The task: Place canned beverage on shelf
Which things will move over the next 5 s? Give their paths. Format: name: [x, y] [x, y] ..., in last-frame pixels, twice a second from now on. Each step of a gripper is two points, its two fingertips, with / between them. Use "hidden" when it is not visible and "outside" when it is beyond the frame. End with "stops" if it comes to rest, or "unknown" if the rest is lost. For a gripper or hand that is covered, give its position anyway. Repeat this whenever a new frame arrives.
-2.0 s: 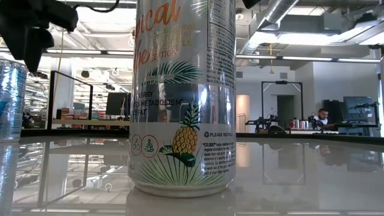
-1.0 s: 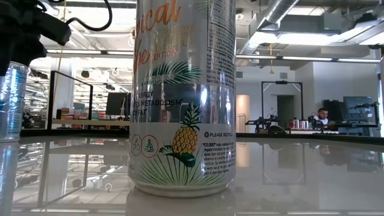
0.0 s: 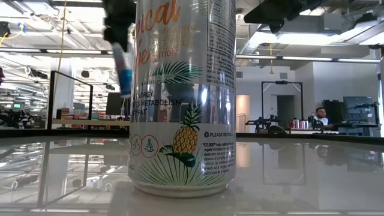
robot's left gripper: [126, 59]/[129, 54] [146, 83]/[150, 80] [152, 90]/[156, 88] [151, 91]/[157, 88] [150, 91]/[156, 87] [150, 91]/[155, 89] [149, 90]/[156, 89] [150, 90]/[159, 89] stops
robot's right gripper: [245, 20]/[244, 21] [245, 33]/[245, 34] [243, 43]/[243, 43] [244, 43]/[243, 45] [245, 44]/[244, 46] [245, 44]/[245, 45] [246, 44]/[245, 46] [247, 46]/[246, 48] [249, 46]/[248, 48] [250, 47]/[249, 48] [251, 49]/[250, 50]

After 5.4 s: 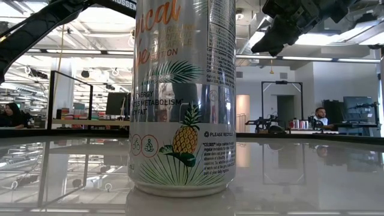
robot's left gripper: [150, 90]/[160, 88] [149, 91]/[159, 88] [147, 91]/[158, 88] [148, 91]/[159, 89] [148, 91]/[159, 89] [147, 91]/[159, 88] [143, 76]/[155, 73] [143, 35]/[150, 28] outside outside outside
robot's right gripper: [252, 50]/[251, 52] [253, 50]/[252, 52] [253, 51]/[252, 52] [253, 51]/[252, 52] [253, 51]/[252, 52] [253, 51]/[252, 52] [251, 49]/[250, 51] [262, 22]/[261, 26] outside outside outside

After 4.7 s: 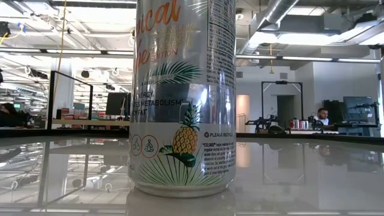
blue and silver can: hidden hidden hidden hidden hidden hidden [273, 95] [254, 107] [259, 111] [262, 111] [262, 111]
robot's left gripper: outside outside outside outside outside outside outside [172, 2]/outside [172, 3]/outside [171, 7]/outside [167, 20]/[162, 5]
robot's right gripper: outside outside outside outside outside [350, 36]/[358, 53] [271, 78]/[268, 83] [267, 94]/[256, 96] [268, 84]/[251, 87] [299, 75]/[291, 82] [282, 119]/[282, 119]

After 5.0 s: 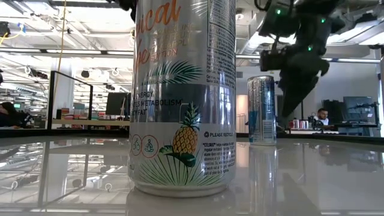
blue and silver can: [262, 111] [232, 110] hidden hidden hidden hidden hidden hidden hidden hidden hidden
robot's left gripper: [167, 20]/[162, 5] [167, 44]/[159, 34] [176, 37]/[168, 23] [226, 59]/[223, 50] [233, 79]/[229, 71] [231, 85]/[227, 78] [212, 38]/[204, 27] [164, 35]/[160, 30] [154, 74]/[152, 70] [156, 77]/[155, 73] [157, 84]/[156, 80]
robot's right gripper: [282, 119]/[282, 119] [241, 128]/[240, 128] [229, 111]/[229, 111] [255, 82]/[255, 82] [259, 84]/[259, 85] stops

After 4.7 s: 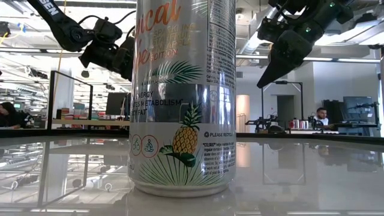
robot's left gripper: [156, 78]/[155, 74] [157, 84]/[156, 80] [157, 85]/[155, 80] [159, 82]/[158, 77] [159, 82]/[158, 78] [155, 78]/[154, 74] [157, 67]/[156, 63] [172, 46]/[168, 41] [176, 43]/[170, 38] [179, 36]/[173, 33] [180, 35]/[173, 29]
robot's right gripper: [258, 87]/[258, 87] [259, 88]/[259, 88] [259, 88]/[259, 88] [259, 88]/[259, 88] [259, 88]/[259, 88] [259, 88]/[259, 88] [259, 88]/[259, 88] [257, 82]/[257, 82] [312, 52]/[312, 53] [368, 51]/[372, 56] outside

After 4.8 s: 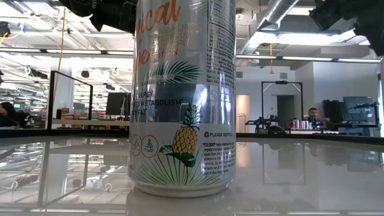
white can with pink lettering: hidden hidden hidden hidden hidden hidden hidden [257, 72] [249, 65] [238, 57] [234, 48]
robot's left gripper: [180, 37]/[173, 33] [180, 34]/[173, 28] [180, 32]/[172, 26] [180, 32]/[171, 25] [179, 35]/[169, 28] [182, 27]/[168, 17] [225, 17]/[214, 1] [246, 49]/[244, 31] [243, 61]/[240, 45] [241, 65]/[239, 54] [238, 57]/[237, 47]
robot's right gripper: [382, 45]/outside outside outside outside outside outside [331, 35]/[330, 51] [275, 40]/[270, 52] [245, 36]/[242, 46] [240, 40]/[238, 49] [244, 37]/[241, 47]

